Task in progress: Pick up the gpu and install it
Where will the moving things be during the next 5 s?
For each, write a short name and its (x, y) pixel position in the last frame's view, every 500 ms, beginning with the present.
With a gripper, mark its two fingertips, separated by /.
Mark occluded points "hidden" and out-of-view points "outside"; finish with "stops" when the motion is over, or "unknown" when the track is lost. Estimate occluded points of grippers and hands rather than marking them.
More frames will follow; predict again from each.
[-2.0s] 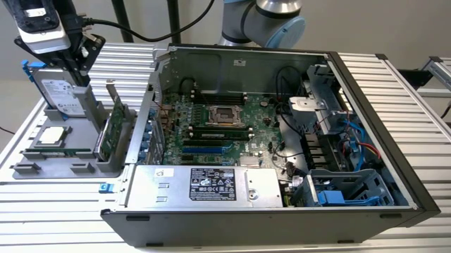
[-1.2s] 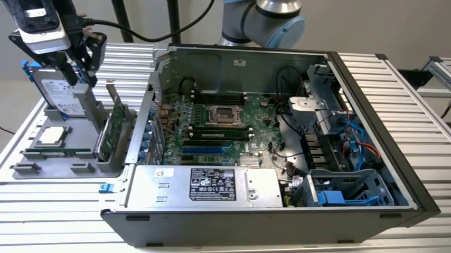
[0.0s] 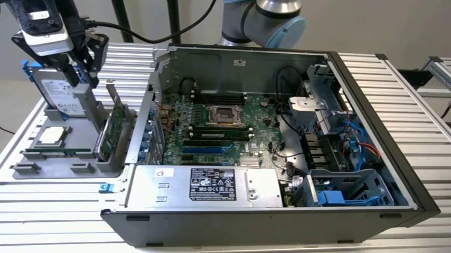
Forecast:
black two-finger gripper: (75, 86)/(94, 87) (75, 87)/(95, 87) (76, 87)/(95, 88) (77, 88)/(96, 89) (77, 89)/(96, 90) (78, 90)/(97, 92) (79, 91)/(98, 93) (79, 92)/(98, 94) stops

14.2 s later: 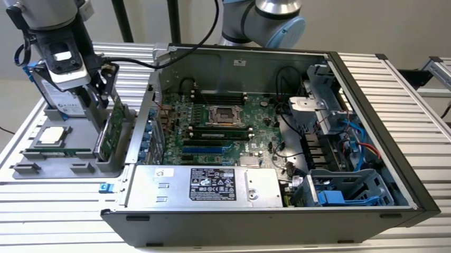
black two-finger gripper: (88, 108)/(106, 108) (88, 108)/(106, 109) (89, 109)/(106, 109) (89, 109)/(106, 110) (89, 111)/(107, 111) (89, 112)/(107, 113) (90, 114)/(107, 114) (90, 115)/(108, 116) (90, 117)/(108, 117) stops

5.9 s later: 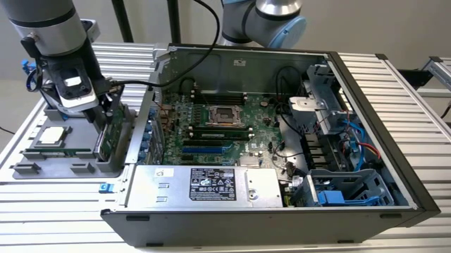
black two-finger gripper: (92, 122)/(109, 122) (93, 124)/(110, 123) (93, 125)/(110, 124) (94, 125)/(111, 125) (94, 126)/(111, 126) (94, 127)/(111, 126) (95, 128)/(112, 128) stops

